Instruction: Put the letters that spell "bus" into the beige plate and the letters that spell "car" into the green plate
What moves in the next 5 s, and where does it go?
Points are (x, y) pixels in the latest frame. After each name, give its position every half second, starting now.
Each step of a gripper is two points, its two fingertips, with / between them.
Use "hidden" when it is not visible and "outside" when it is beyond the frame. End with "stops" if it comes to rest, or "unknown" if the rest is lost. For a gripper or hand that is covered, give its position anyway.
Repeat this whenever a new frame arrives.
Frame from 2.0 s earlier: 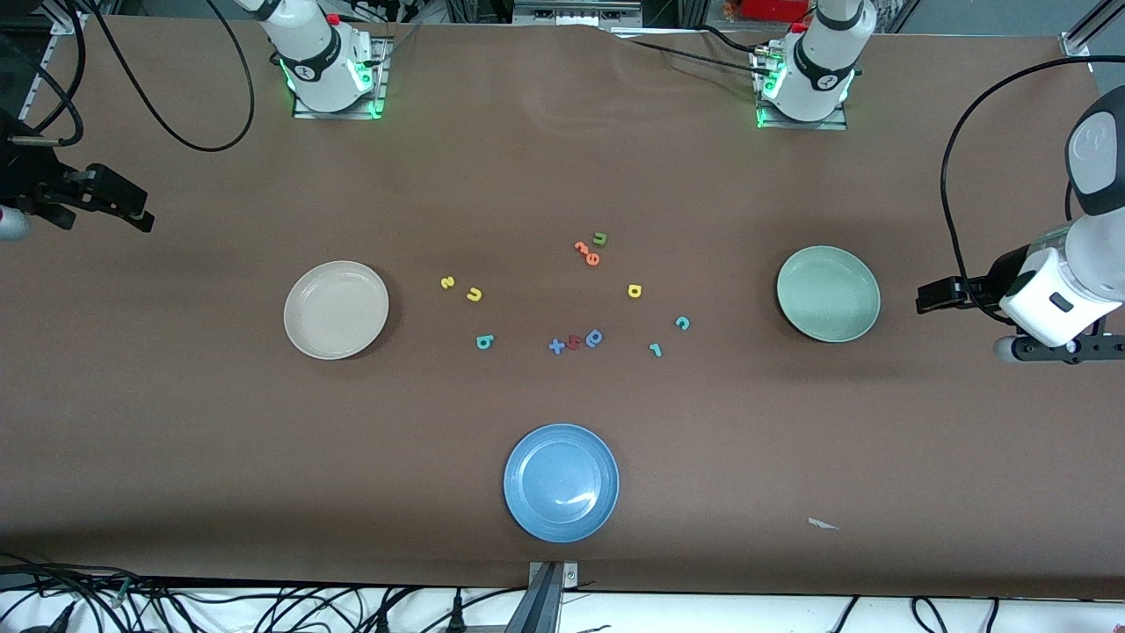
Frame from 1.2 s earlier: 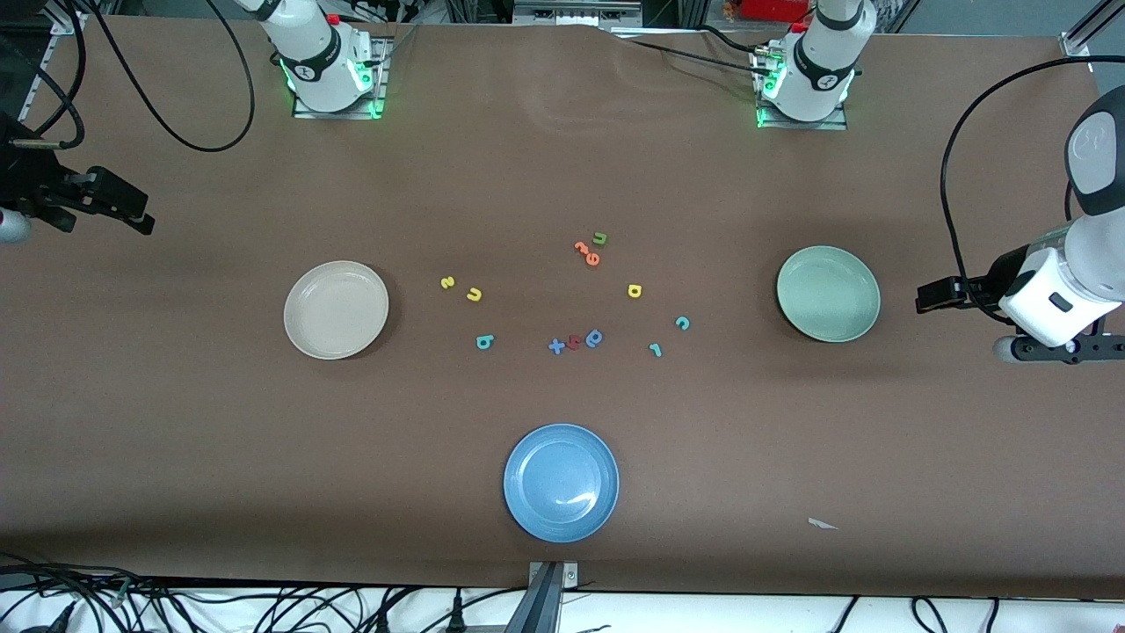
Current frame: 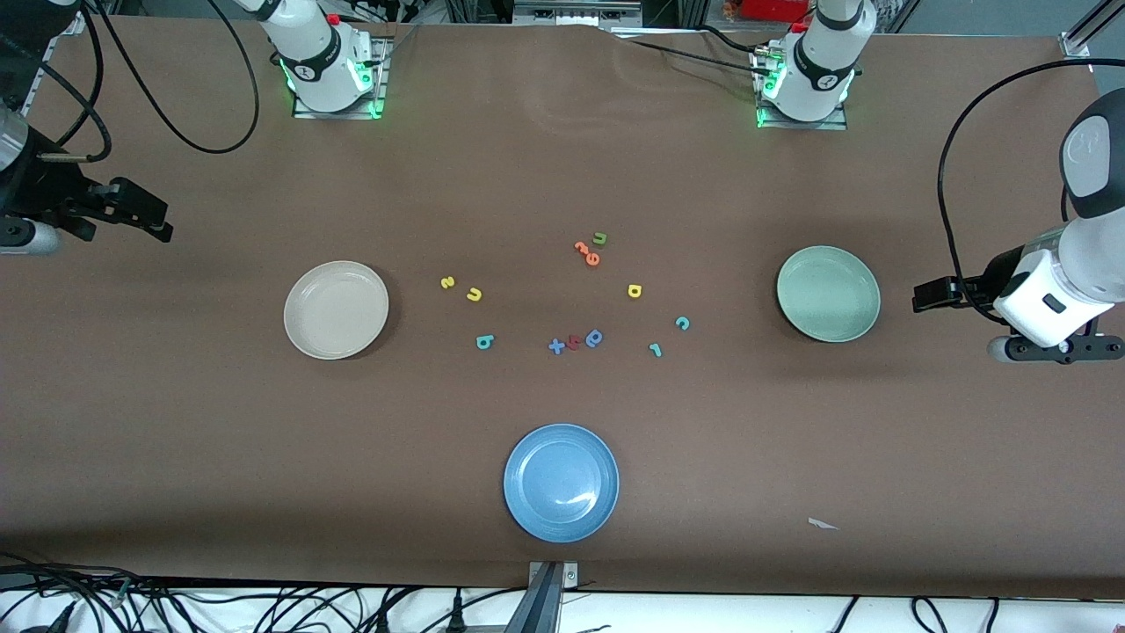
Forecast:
robot's right gripper: (97, 235)/(167, 236) (104, 236)/(174, 236) (122, 241)/(190, 240) (123, 237)/(192, 236) (128, 237)/(196, 236) (137, 237)/(203, 235) (138, 236)/(205, 234) (139, 236)/(206, 234) (145, 235)/(210, 234) stops

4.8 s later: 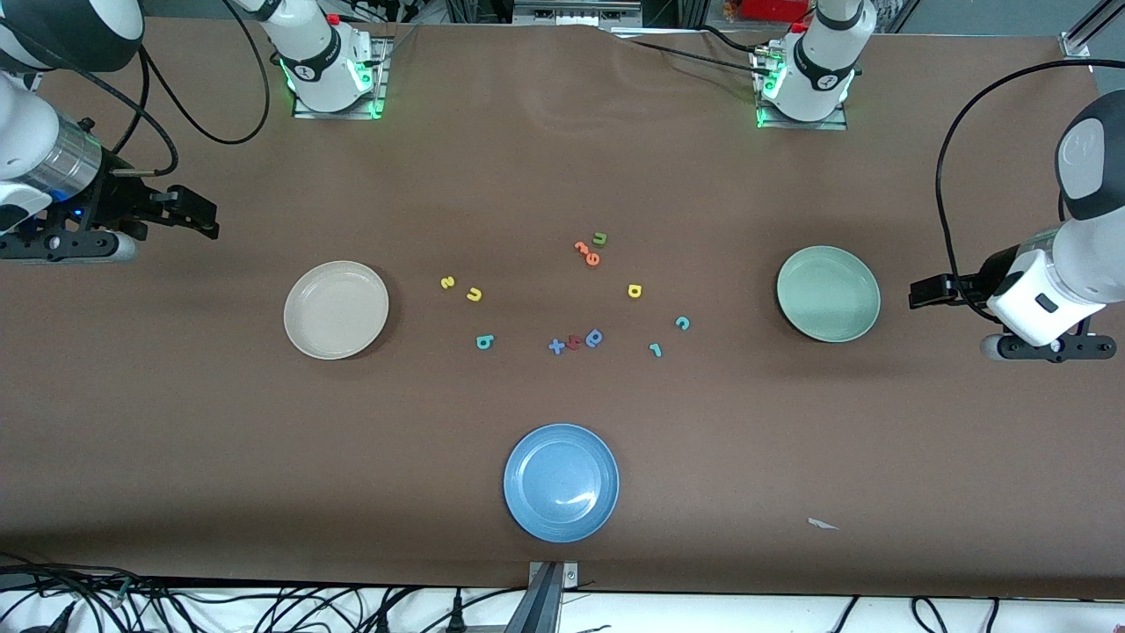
robot's left gripper: (912, 301)/(973, 301) (905, 301)/(966, 301) (816, 307)/(868, 298) (717, 319)/(761, 299) (682, 327)/(716, 301) (674, 332)/(705, 307) (672, 335)/(695, 314) (670, 332)/(688, 316) (671, 328)/(679, 321) (720, 319)/(730, 312) (807, 288)/(819, 285)
robot's right gripper: (149, 235)/(214, 233) (154, 233)/(218, 235) (249, 252)/(304, 266) (371, 290)/(412, 319) (453, 316)/(477, 354) (482, 322)/(496, 357) (485, 325)/(496, 356) (485, 332)/(493, 353) (484, 340)/(489, 351) (414, 329)/(423, 340) (338, 303)/(350, 311)

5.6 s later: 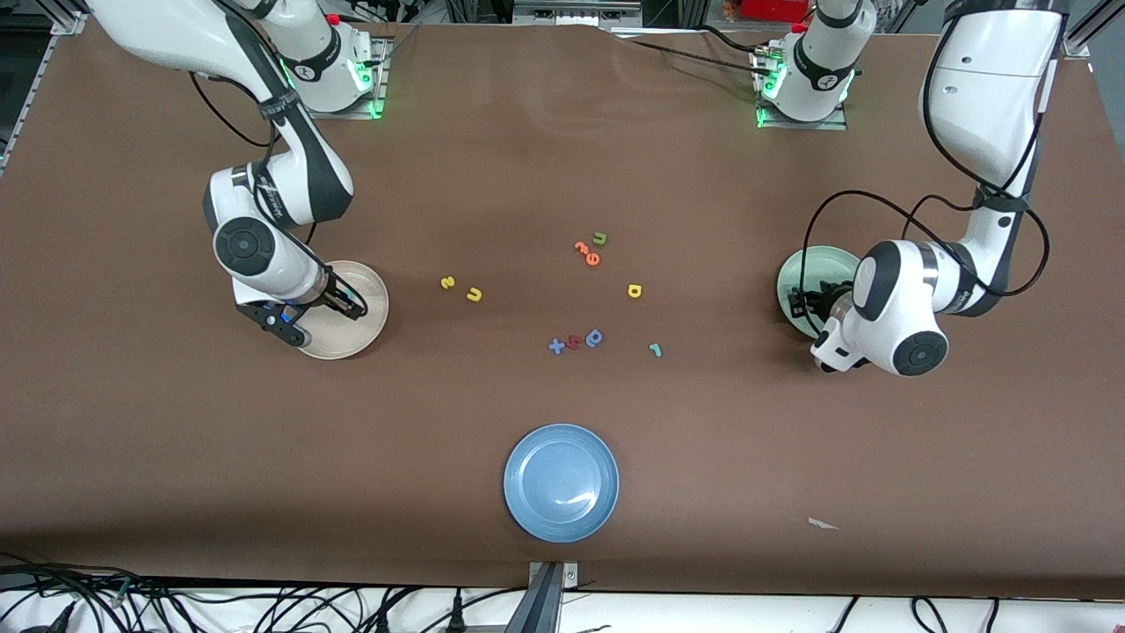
robot's left gripper: (793, 290)/(817, 284) (745, 312)/(788, 292) (659, 342)/(693, 315) (641, 359)/(671, 333) (642, 358)/(664, 340) (641, 351)/(655, 339) (647, 346)/(653, 342) (709, 320)/(716, 316) (813, 280)/(822, 278) (817, 275)/(825, 274) (797, 286)/(837, 280)
robot's right gripper: (321, 289)/(352, 309) (383, 272)/(409, 303) (453, 275)/(472, 305) (462, 288)/(479, 316) (472, 288)/(487, 313) (473, 290)/(486, 312) (476, 299)/(483, 310) (408, 302)/(418, 312) (322, 307)/(334, 314) (314, 304)/(342, 318) (390, 280)/(414, 301)

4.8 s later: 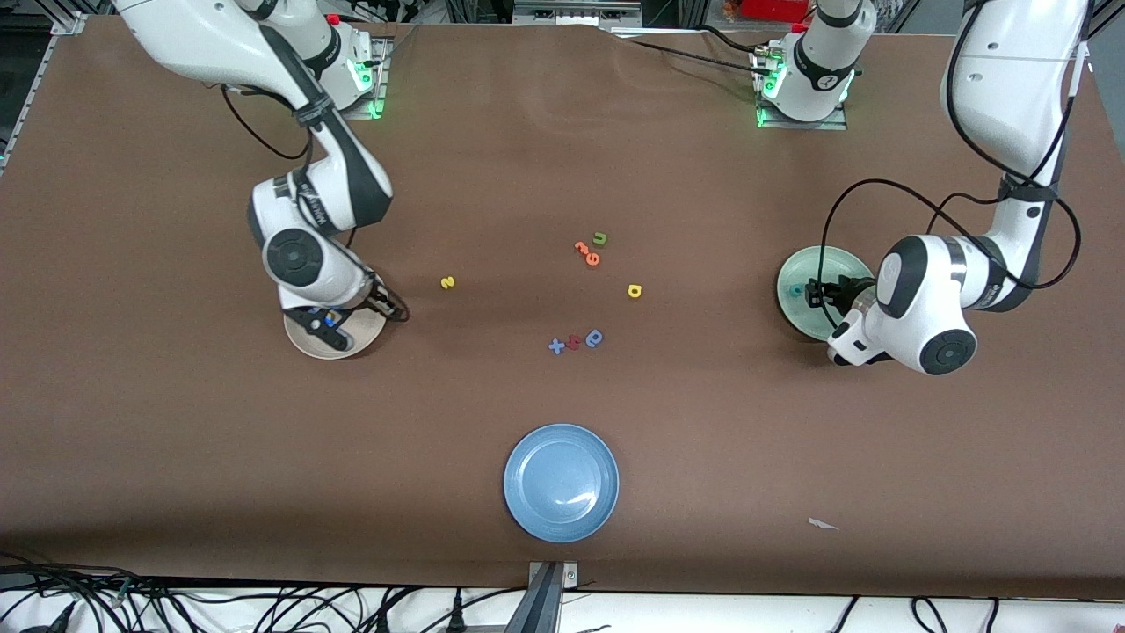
yellow letter s: (448, 281) (448, 281) hidden hidden hidden hidden hidden hidden (359, 325) stops
robot's left gripper: (810, 281)/(836, 278) (737, 291)/(785, 277) (642, 327)/(679, 301) (622, 313)/(656, 287) (619, 304)/(651, 276) (619, 300)/(642, 278) (624, 295)/(638, 281) (630, 299)/(640, 288) (729, 290)/(742, 281) (804, 273)/(819, 268) (815, 274)/(839, 267)
robot's right gripper: (359, 289)/(389, 310) (424, 278)/(444, 299) (436, 273)/(453, 293) (438, 273)/(453, 289) (443, 280)/(450, 287) (413, 287)/(421, 293) (367, 311)/(377, 316) (341, 312)/(369, 323) (302, 291)/(351, 307) (222, 283)/(277, 283) (136, 237)/(201, 228)

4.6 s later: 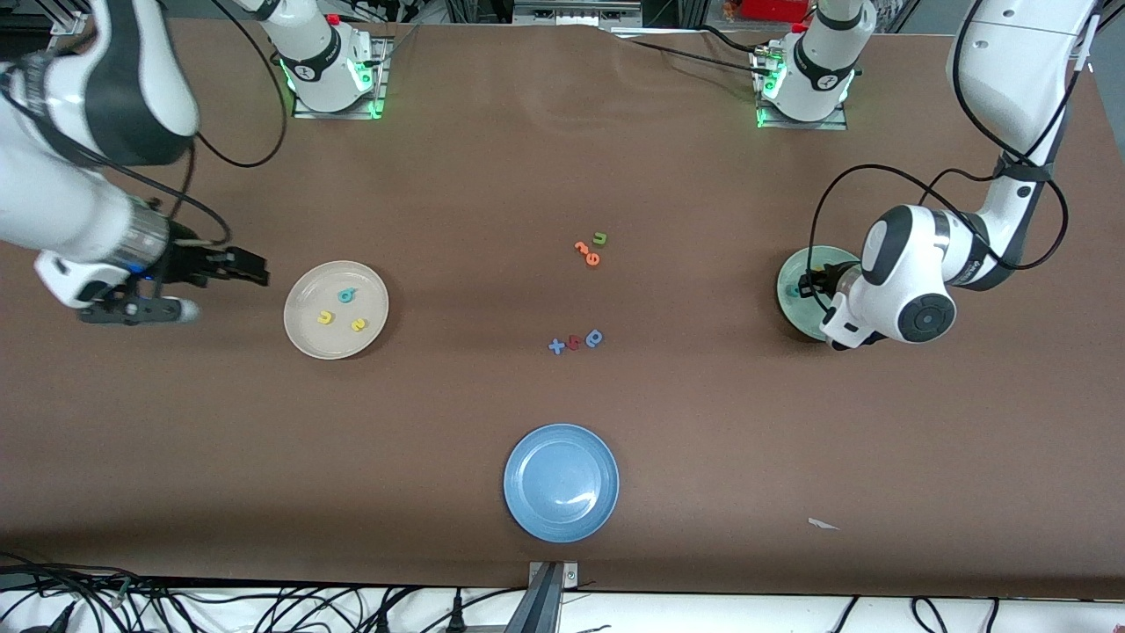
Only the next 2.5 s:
robot's left gripper: (808, 272)/(823, 268) (816, 274)/(844, 267) (877, 284)/(933, 266) (925, 308)/(984, 294) (935, 324)/(994, 312) (934, 330)/(992, 316)
robot's right gripper: (204, 280)/(260, 278) (124, 233)/(191, 225) (111, 219)/(179, 218) (101, 215)/(169, 216) stops

